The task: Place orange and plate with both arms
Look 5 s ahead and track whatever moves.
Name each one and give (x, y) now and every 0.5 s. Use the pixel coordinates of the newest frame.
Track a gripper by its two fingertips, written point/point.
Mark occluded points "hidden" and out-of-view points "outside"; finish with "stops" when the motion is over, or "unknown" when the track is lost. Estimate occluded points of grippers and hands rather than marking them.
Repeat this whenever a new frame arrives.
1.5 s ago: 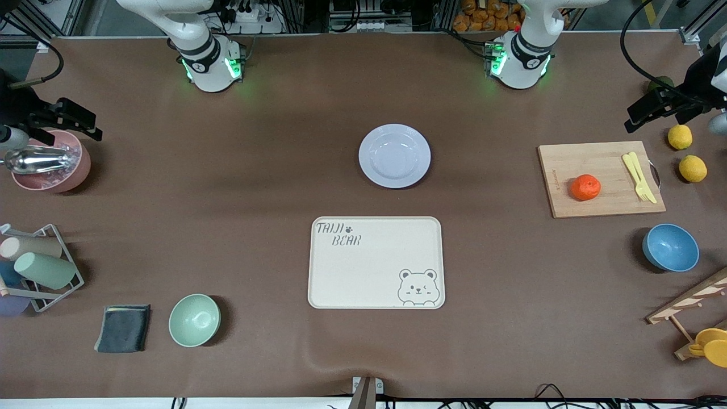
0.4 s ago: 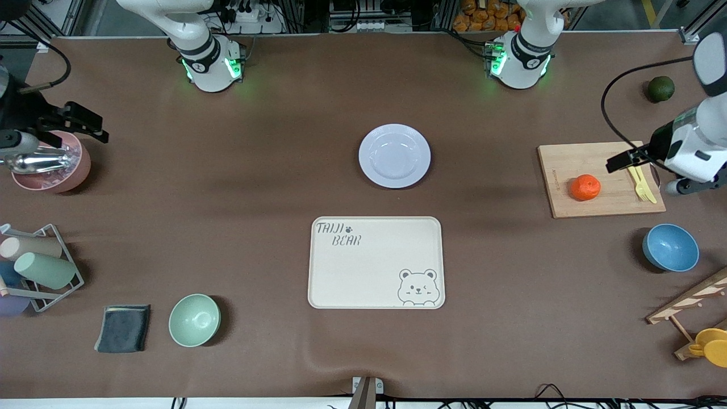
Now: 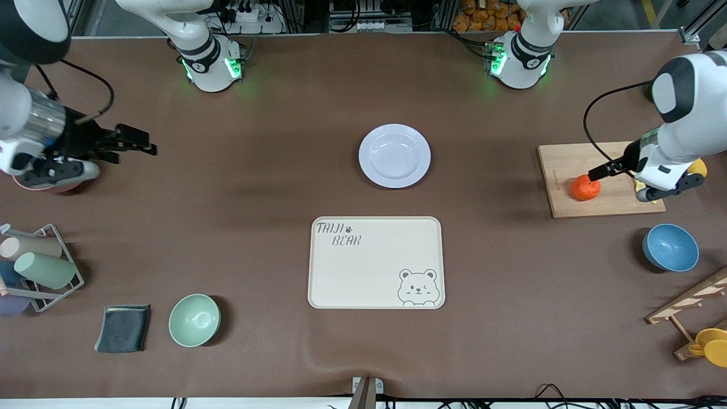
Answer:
orange: (585, 187) (585, 187) (585, 187) (585, 187) (585, 187) (585, 189) (544, 201) (478, 185) (432, 170) (416, 163) (400, 157)
robot's left gripper: (592, 178)/(623, 167) (584, 186)/(613, 177) (574, 189)/(602, 181) (576, 189)/(605, 182) (573, 190)/(602, 183) (576, 191)/(597, 186) (541, 203)/(563, 200) (469, 192)/(491, 188) (397, 161)/(418, 152) (382, 158)/(401, 149) (380, 166)/(404, 152)
robot's right gripper: (120, 159)/(155, 151) (192, 172)/(221, 163) (219, 163)/(242, 156) (232, 158)/(251, 151) (238, 160)/(255, 153) (241, 163)/(258, 156) (244, 165)/(262, 158) (246, 165)/(264, 158) (252, 167)/(270, 159) (263, 167)/(281, 160) (301, 165)/(319, 160)

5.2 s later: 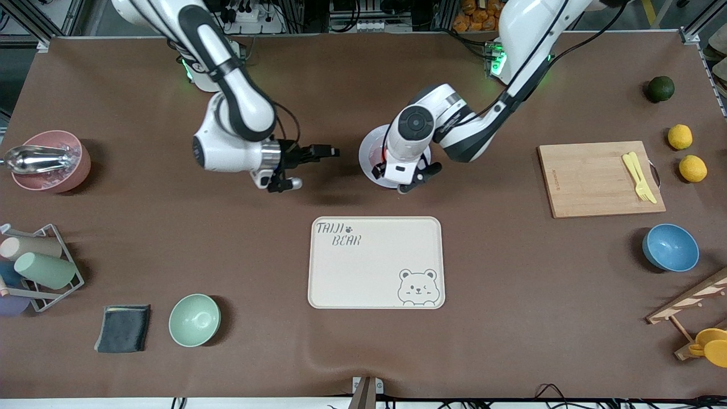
orange: (394, 155) (394, 155) (393, 155) (393, 156) (399, 157) (410, 170) (400, 217) (371, 262) (370, 262) (362, 262) (360, 264)
white plate: (394, 156) (394, 156) (394, 156) (394, 156) (400, 157) (408, 166) (398, 212) (368, 258) (367, 259) (359, 258) (357, 261)
robot's left gripper: (383, 173)/(407, 157) (427, 192)/(453, 170) (485, 214)/(516, 194) (550, 210)/(588, 197) (591, 186)/(634, 173) (619, 171)/(667, 162) (640, 156)/(690, 151) (633, 150)/(682, 146) (627, 148)/(676, 144) stops
robot's right gripper: (319, 158)/(338, 153) (340, 156)/(356, 151) (354, 151)/(371, 146) (364, 153)/(379, 148) (377, 153)/(380, 152) (387, 158)/(389, 157) (376, 204)/(377, 204) (342, 252)/(343, 252) (347, 247)/(351, 247) (328, 254)/(343, 251) (297, 263)/(316, 256)

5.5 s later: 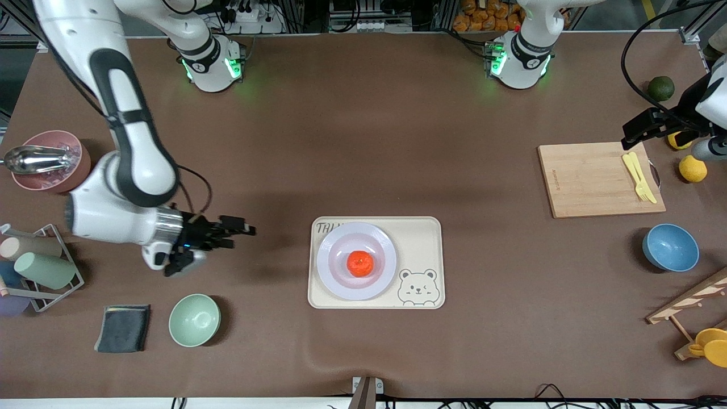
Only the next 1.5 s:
robot's right gripper: (232, 243)/(253, 231) (138, 200)/(170, 184) (57, 161)/(102, 157) (42, 144)/(85, 147)

